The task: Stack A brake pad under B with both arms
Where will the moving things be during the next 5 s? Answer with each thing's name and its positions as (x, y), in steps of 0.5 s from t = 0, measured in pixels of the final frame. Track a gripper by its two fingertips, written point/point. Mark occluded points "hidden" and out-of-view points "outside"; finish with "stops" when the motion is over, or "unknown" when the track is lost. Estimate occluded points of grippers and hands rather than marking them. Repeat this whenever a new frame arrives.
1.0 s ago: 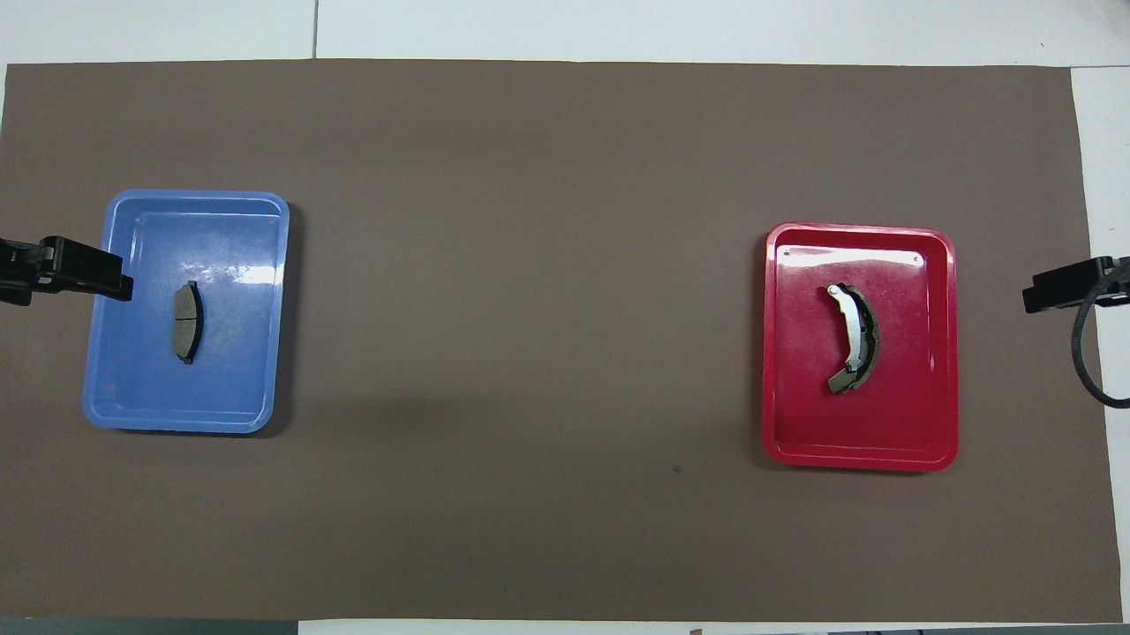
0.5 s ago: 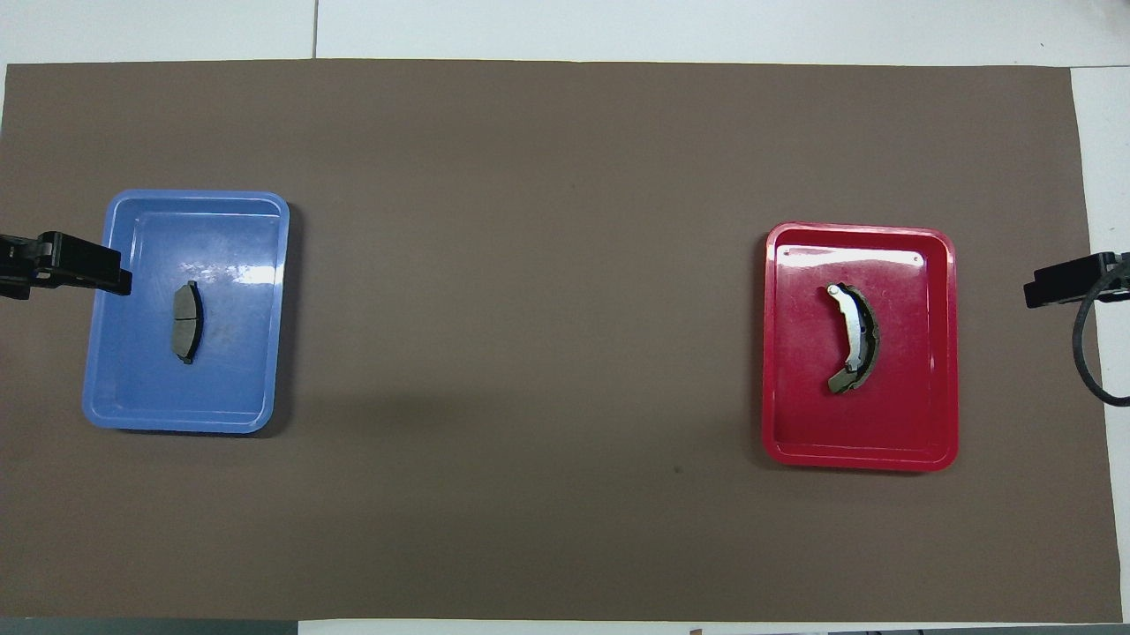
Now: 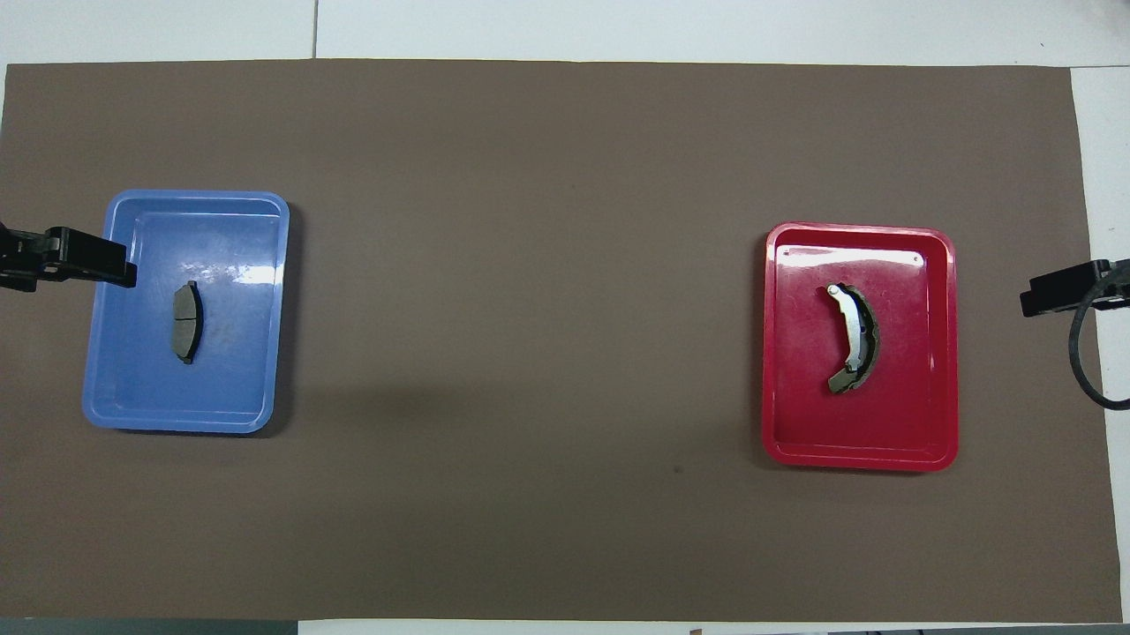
small dark grey brake pad: (187, 321) (187, 321) (187, 321) (187, 321) (185, 321) (186, 318) (258, 298) (387, 297) (463, 305) (477, 305) (478, 305)
curved brake shoe with silver rib: (853, 337) (853, 337) (853, 337) (853, 337) (853, 337) (853, 337) (854, 336) (885, 317) (925, 288) (904, 296) (868, 300)
robot's left gripper: (123, 274)/(29, 280) (147, 269)/(65, 271) (164, 289)/(98, 291) (199, 305)/(142, 305) (197, 313)/(167, 312) (188, 312)/(161, 311) (271, 282)/(243, 285) (407, 281)/(381, 286) (480, 292)/(455, 296) (491, 292)/(465, 296) (506, 279)/(447, 286)
robot's right gripper: outside/(1031, 303) (1112, 308)/(1014, 317) (1035, 295)/(950, 304) (910, 314)/(841, 325) (894, 316)/(829, 324) (894, 327)/(831, 332) (876, 330)/(841, 333) (894, 313)/(864, 315) (994, 280)/(955, 284) (920, 286)/(884, 293) (910, 290)/(874, 298)

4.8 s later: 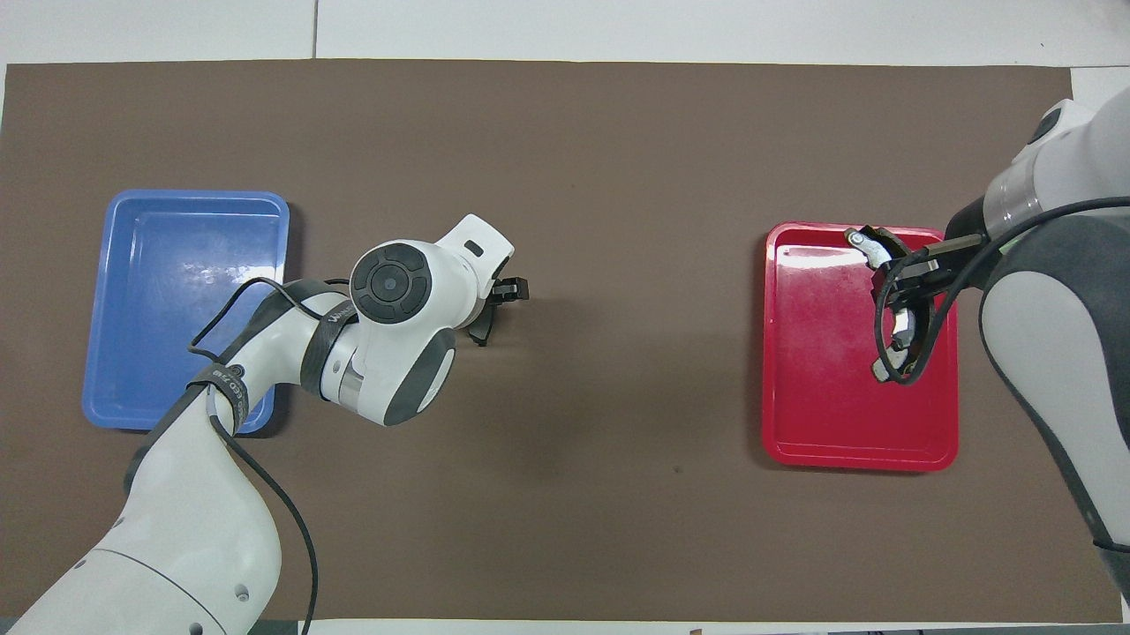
curved brake shoe with silver rib: (892, 303) (833, 296) (641, 286) hidden hidden hidden hidden (482, 307) stops
robot's left gripper: (506, 288)/(454, 295) (454, 259)/(392, 273) (310, 256)/(237, 272) (137, 257)/(47, 266) (99, 269)/(6, 274) (100, 275)/(6, 279) stops
robot's right gripper: (915, 291)/(879, 298) (857, 282)/(819, 290) (651, 269)/(615, 271) (544, 294)/(513, 297) (523, 278)/(494, 282) (513, 294)/(485, 298) (505, 298)/(477, 302) (525, 280)/(463, 287) (701, 198)/(626, 189) (1065, 246)/(969, 236) outside/(1063, 303)

